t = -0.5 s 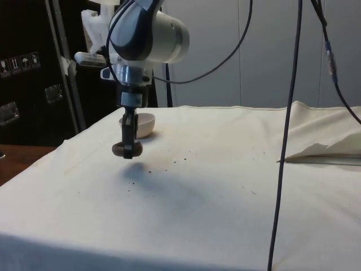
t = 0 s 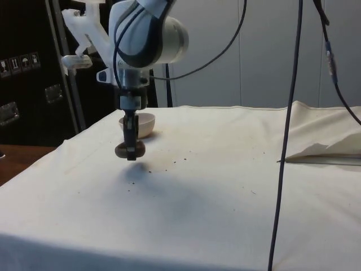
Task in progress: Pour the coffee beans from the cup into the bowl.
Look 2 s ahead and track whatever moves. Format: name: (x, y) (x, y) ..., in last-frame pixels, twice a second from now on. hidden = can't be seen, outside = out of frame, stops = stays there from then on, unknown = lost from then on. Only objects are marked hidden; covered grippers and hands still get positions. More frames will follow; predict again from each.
small brown cup: (130, 150) (133, 150) (138, 159) (140, 163) (140, 163)

